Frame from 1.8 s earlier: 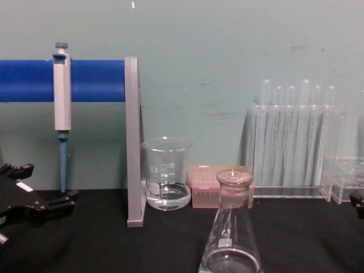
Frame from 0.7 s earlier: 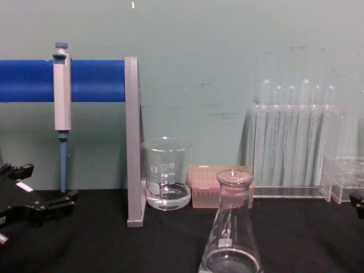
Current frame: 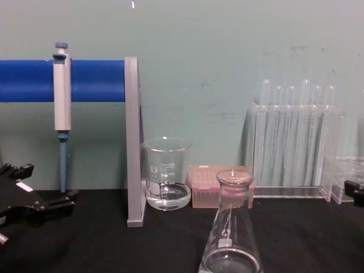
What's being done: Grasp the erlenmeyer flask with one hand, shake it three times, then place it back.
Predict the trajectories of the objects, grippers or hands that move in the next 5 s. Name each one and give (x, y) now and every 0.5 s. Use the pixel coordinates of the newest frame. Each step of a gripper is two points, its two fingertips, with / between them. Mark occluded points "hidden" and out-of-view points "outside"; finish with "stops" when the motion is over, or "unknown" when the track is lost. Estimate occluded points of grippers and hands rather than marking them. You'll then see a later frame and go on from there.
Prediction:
glass Erlenmeyer flask: (232, 242) (232, 242) (232, 242) (232, 242) (232, 242) (232, 242) (232, 242) (232, 242) (232, 242) (232, 242) (236, 220)
robot's right gripper: (349, 186)/outside (335, 187)/outside (303, 211)/(338, 193) (265, 225)/(299, 203) (232, 216)/(266, 194) (212, 207)/(246, 184) (201, 204)/(235, 181) (200, 205)/(234, 181) (203, 201)/(230, 183) (209, 197)/(225, 186) (216, 180)/(232, 170)

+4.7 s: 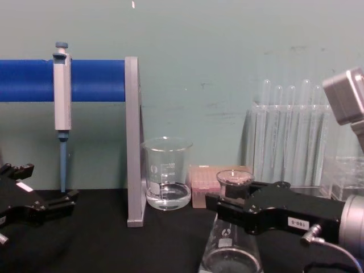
glass Erlenmeyer flask: (232, 242) (239, 206) (245, 169) (246, 169) (247, 169) (247, 171) (245, 175) (230, 186) (203, 205) (192, 215) (184, 224)
robot's right gripper: (210, 197)/(225, 186) (219, 165)/(235, 156) (226, 118)/(242, 111) (229, 114)/(246, 107) (228, 117)/(245, 110) (229, 120)/(245, 113) (227, 122)/(244, 115) (212, 131)/(229, 123) (178, 146)/(194, 135) (154, 162)/(170, 146) (145, 171)/(161, 154)

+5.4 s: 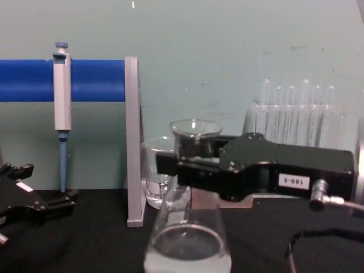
glass Erlenmeyer flask: (190, 217) (219, 186) (254, 168) (282, 165) (288, 164) (279, 166) (260, 171) (231, 183) (211, 192) (203, 199) (195, 205)
robot's right gripper: (160, 158)/(176, 144) (194, 133)/(210, 123) (232, 120)/(249, 112) (268, 117)/(285, 110) (281, 116)/(298, 110) (272, 116)/(289, 110) (241, 120)/(257, 113) (208, 127)/(225, 119) (182, 142)/(198, 131) (164, 153)/(180, 140) (162, 155)/(178, 142)

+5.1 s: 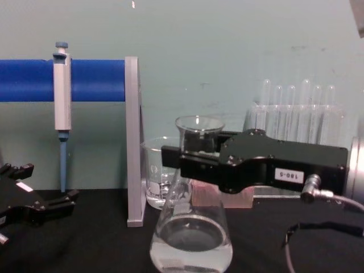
glass Erlenmeyer flask: (194, 206) (222, 181) (254, 168) (282, 164) (289, 163) (286, 163) (271, 167) (254, 174) (240, 185) (228, 196) (223, 211)
robot's right gripper: (165, 152)/(182, 139) (198, 130)/(214, 120) (233, 119)/(250, 112) (263, 117)/(280, 111) (273, 116)/(290, 110) (269, 116)/(286, 110) (254, 118)/(271, 112) (237, 123)/(254, 116) (212, 135)/(229, 126) (202, 143)/(219, 134) (201, 160)/(218, 151)

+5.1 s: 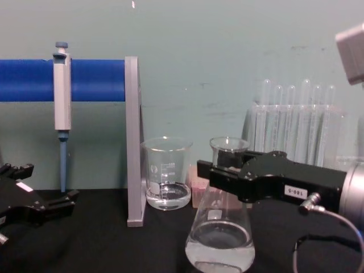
glass Erlenmeyer flask: (222, 214) (221, 227) (222, 236) (222, 241) (221, 242) stops
robot's right gripper: (201, 164)/(217, 154) (198, 179)/(214, 169) (199, 188)/(214, 178) (199, 194)/(214, 183) (198, 196)/(214, 185) (194, 197)/(217, 182) (189, 202)/(223, 179) (197, 204)/(231, 180) (231, 213)/(262, 188) (272, 200)/(304, 178) (299, 167)/(338, 154)

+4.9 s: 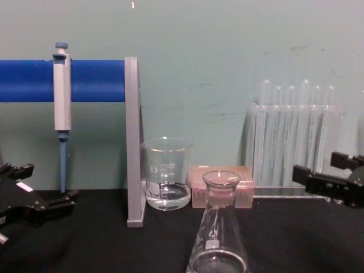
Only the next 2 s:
robot's right gripper: (295, 173)/(332, 158) (300, 162)/(343, 152) (288, 190)/(329, 181) (286, 201)/(327, 191) (286, 200)/(327, 190)

